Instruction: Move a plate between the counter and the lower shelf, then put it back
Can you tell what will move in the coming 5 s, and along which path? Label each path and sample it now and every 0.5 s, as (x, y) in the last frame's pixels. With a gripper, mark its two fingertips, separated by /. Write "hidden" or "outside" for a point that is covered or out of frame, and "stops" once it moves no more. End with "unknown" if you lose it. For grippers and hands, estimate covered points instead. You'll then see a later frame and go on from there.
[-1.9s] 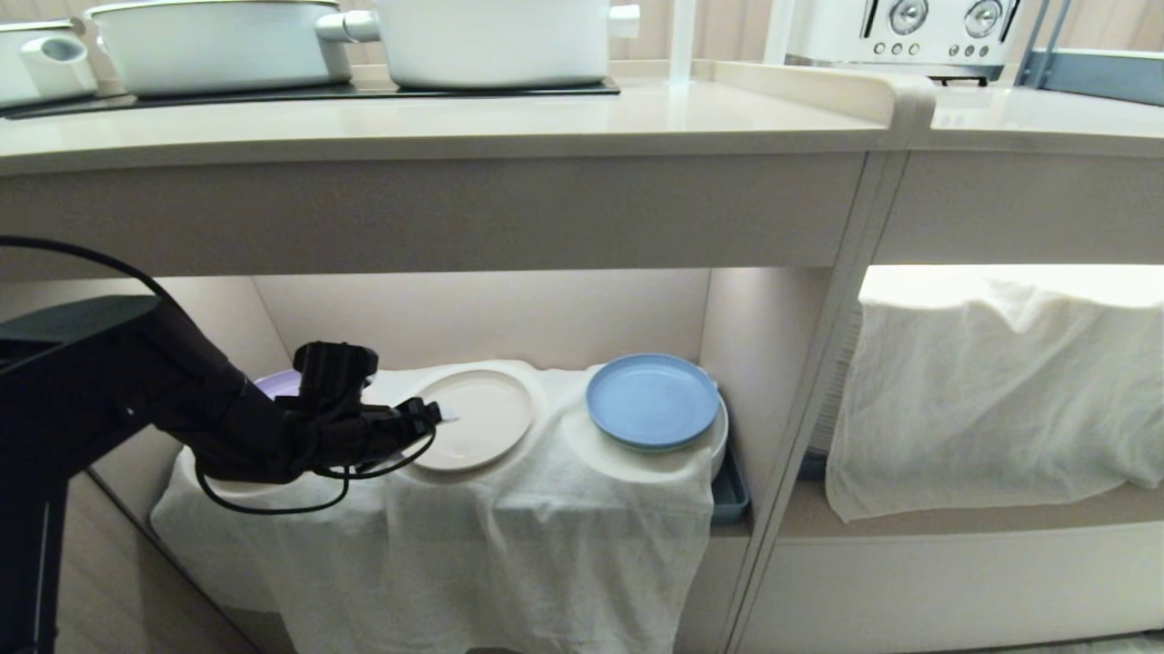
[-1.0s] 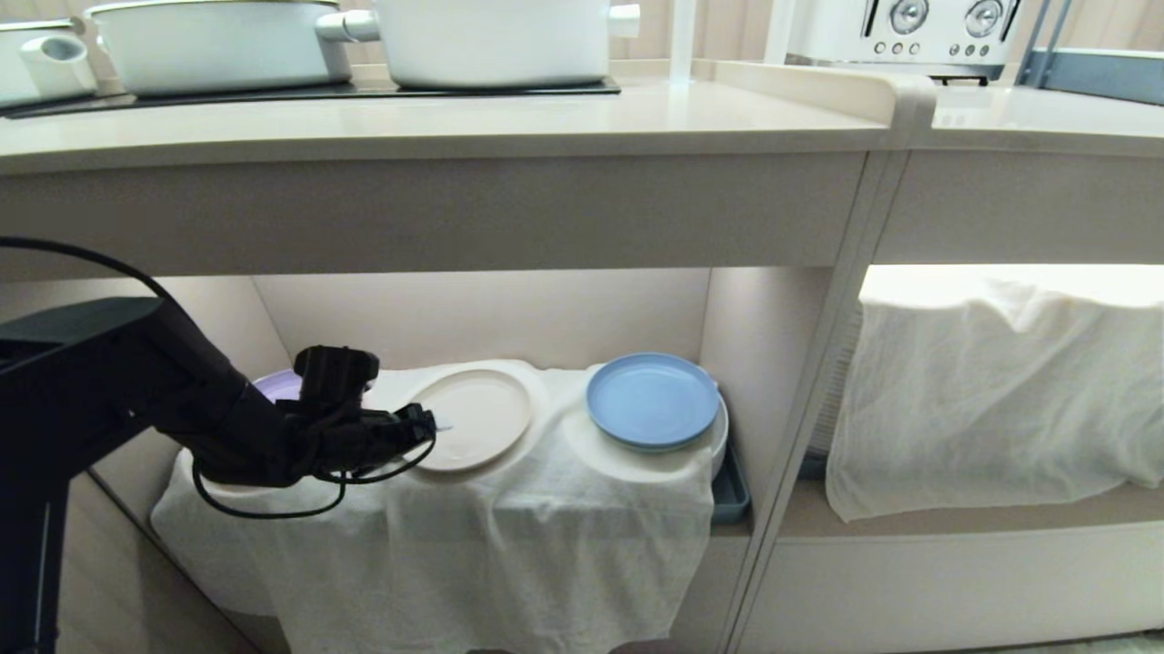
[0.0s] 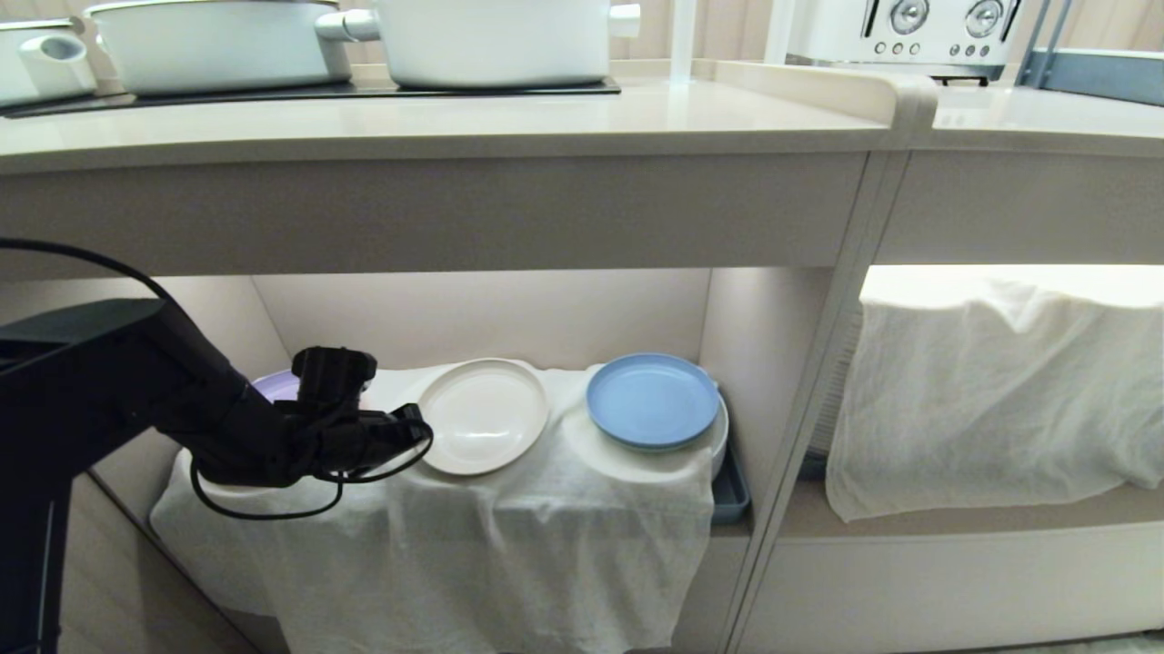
beige plate: (480, 416) (474, 420) (469, 421) (464, 436) (459, 457) (451, 476) (441, 487) (434, 505) (422, 542) (408, 585) (404, 598)
robot's left gripper: (421, 441)/(423, 439) (413, 447)/(415, 445) (408, 448)/(410, 446) (401, 459)/(404, 457) (390, 478)/(393, 476) (373, 494)/(376, 493) (364, 504)/(367, 502) (355, 525)/(358, 523) (338, 560)/(342, 558) (318, 610)/(322, 608) (309, 639)/(312, 637)

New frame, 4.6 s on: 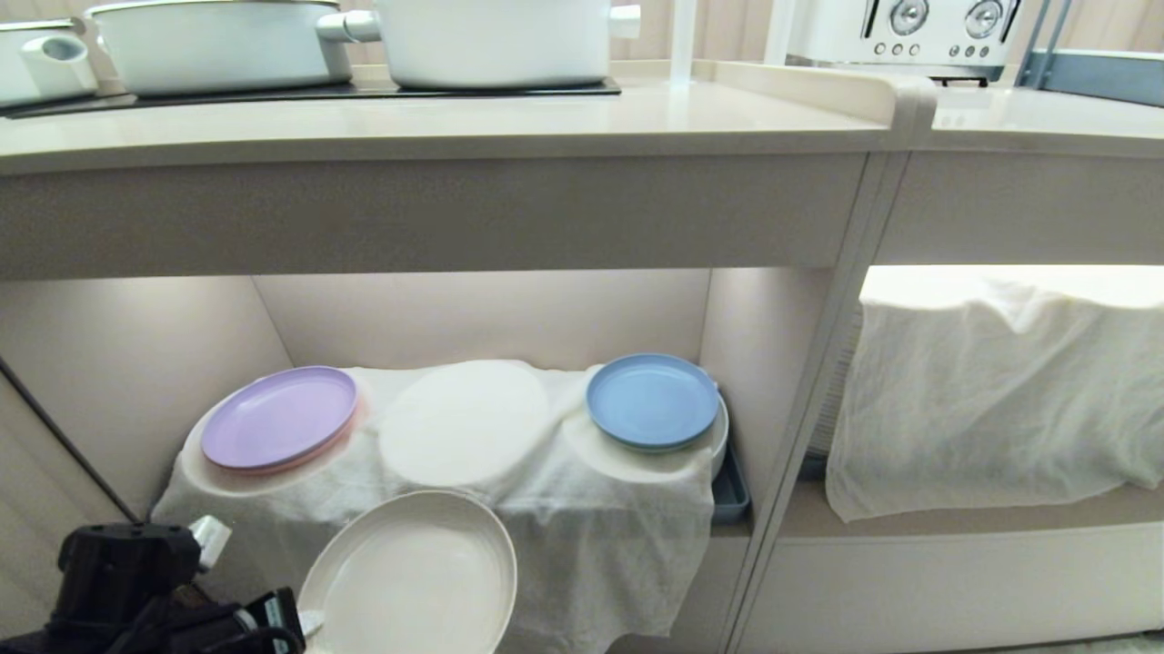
beige plate: (406, 594) (404, 600) (402, 605) (401, 611) (406, 624) (398, 641) (389, 649) stops
robot's left gripper: (316, 623)/(319, 620) (307, 639)/(311, 637) outside (306, 644)/(310, 641) outside/(312, 652) outside outside outside outside stops

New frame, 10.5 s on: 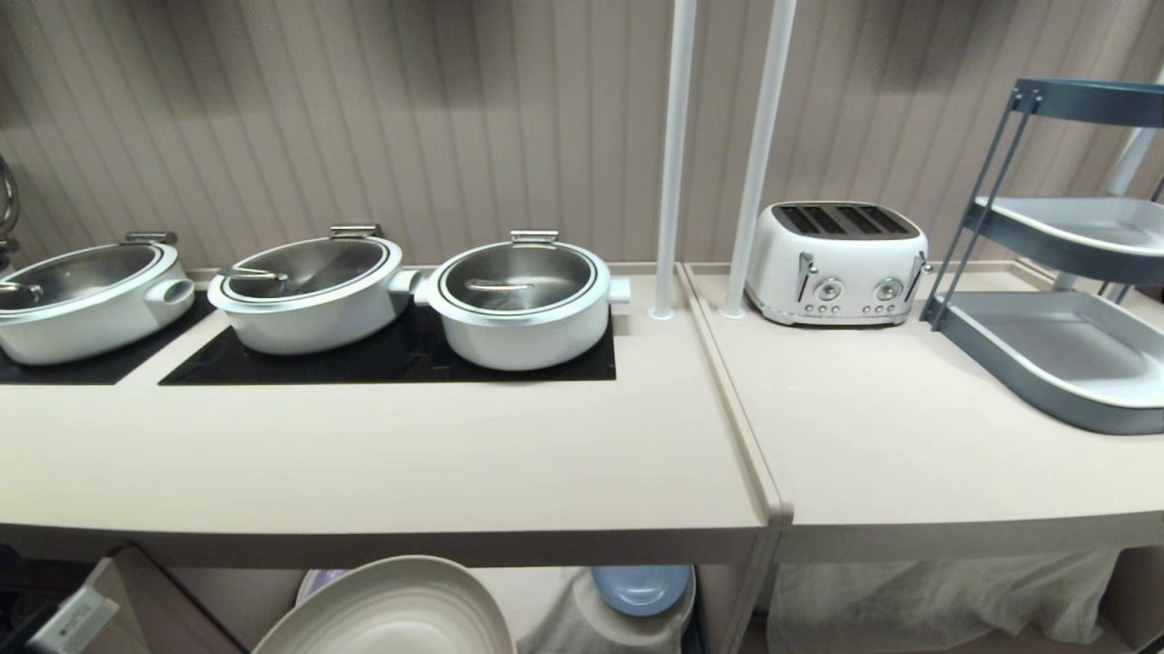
beige plate: (382, 652) (382, 652) (382, 652) (380, 647) (390, 622) (424, 576) (455, 532) (471, 497) (486, 468) (500, 453) (502, 460)
robot's left gripper: outside outside outside outside outside (329, 584)/(332, 581) (364, 539)/(368, 537) (386, 506)/(390, 504) (413, 470)/(416, 468) (429, 466)/(432, 465) (434, 478)/(437, 476)

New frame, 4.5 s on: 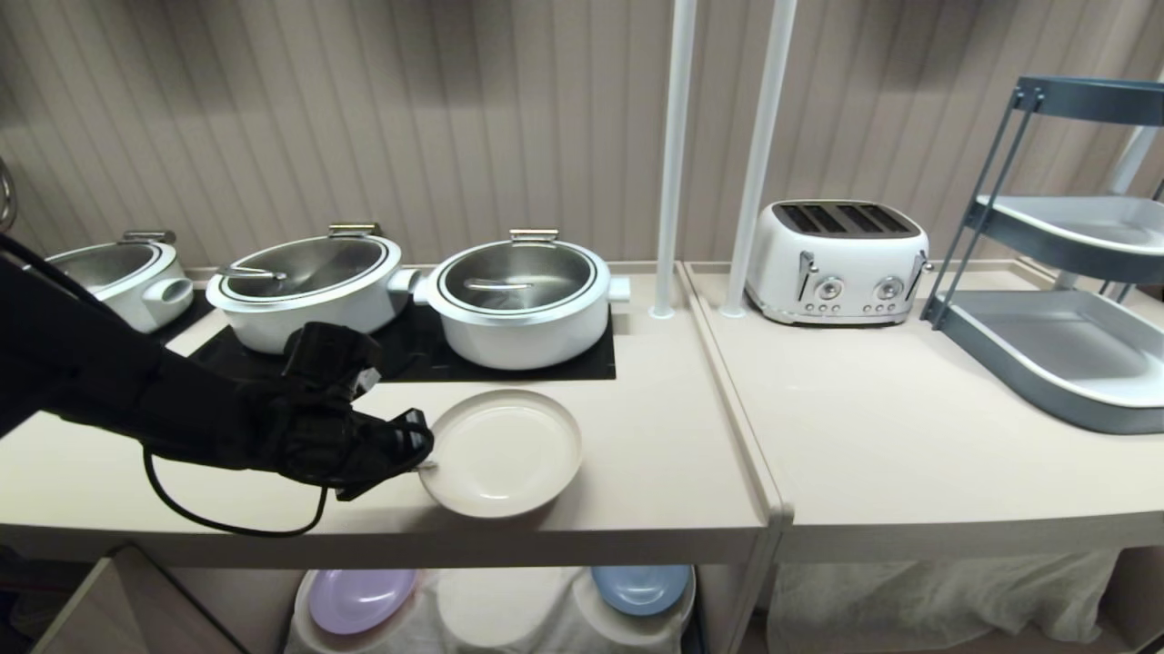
beige plate: (500, 452) (502, 460) (504, 467) (507, 468) (509, 461) (504, 459) (496, 458) (484, 460) (478, 460) stops
robot's left gripper: (429, 465)/(432, 463) (434, 477)/(437, 476) (436, 480)/(439, 478) (439, 482)/(442, 481) (442, 472)/(444, 470) (442, 467)/(445, 465) (428, 474)/(459, 455) (415, 470)/(466, 437) (409, 470)/(468, 435) (404, 468)/(467, 435) (404, 456)/(470, 427)

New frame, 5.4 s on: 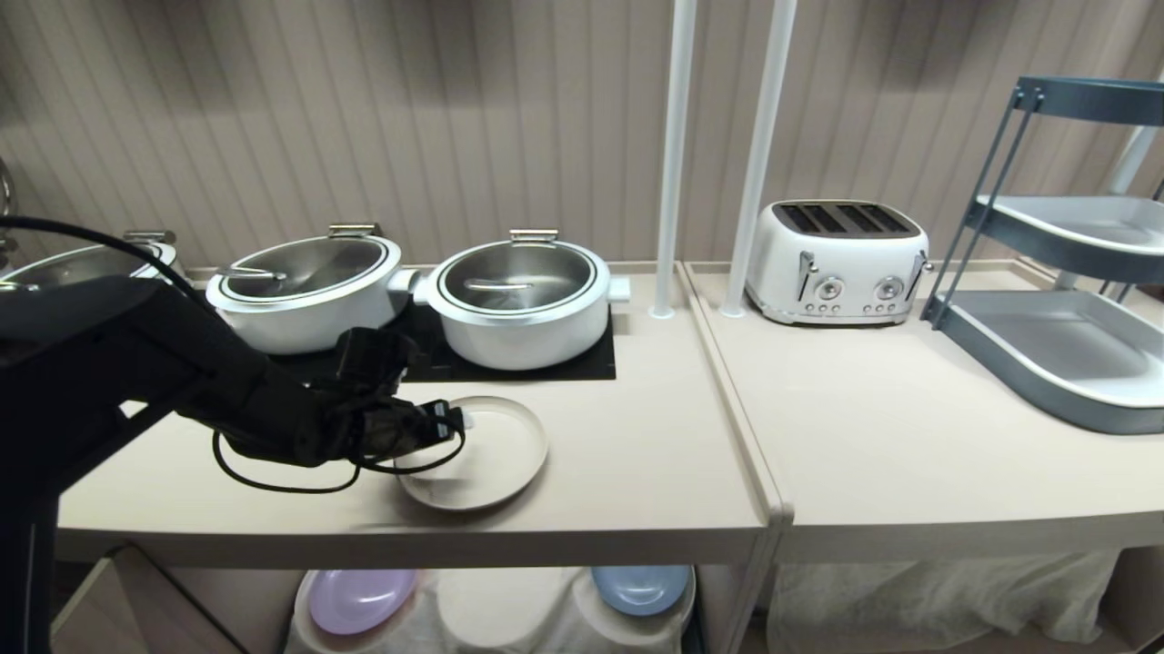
robot's left gripper: (403, 446)/(470, 424) (407, 431)/(474, 419) (405, 432)/(473, 426) (399, 420)/(469, 413) (391, 420)/(440, 415) (380, 428)/(383, 428) (313, 451)/(316, 451) (205, 491)/(208, 491) (101, 555)/(106, 555) (81, 641)/(86, 642) outside

